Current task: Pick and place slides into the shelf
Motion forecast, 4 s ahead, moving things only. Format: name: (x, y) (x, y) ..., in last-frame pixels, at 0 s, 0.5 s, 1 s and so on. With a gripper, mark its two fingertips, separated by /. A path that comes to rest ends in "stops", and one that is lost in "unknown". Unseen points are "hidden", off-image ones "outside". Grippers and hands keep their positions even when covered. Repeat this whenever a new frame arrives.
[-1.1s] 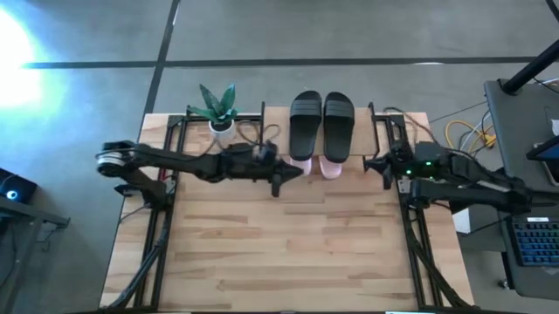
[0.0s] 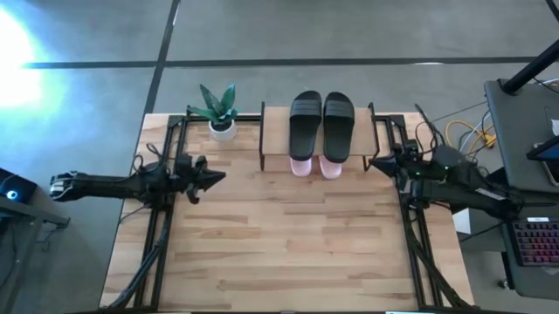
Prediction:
robot's right gripper: (368, 161)/(368, 161) (359, 176)/(359, 176) (359, 186)/(359, 186) (354, 190)/(354, 190) stops

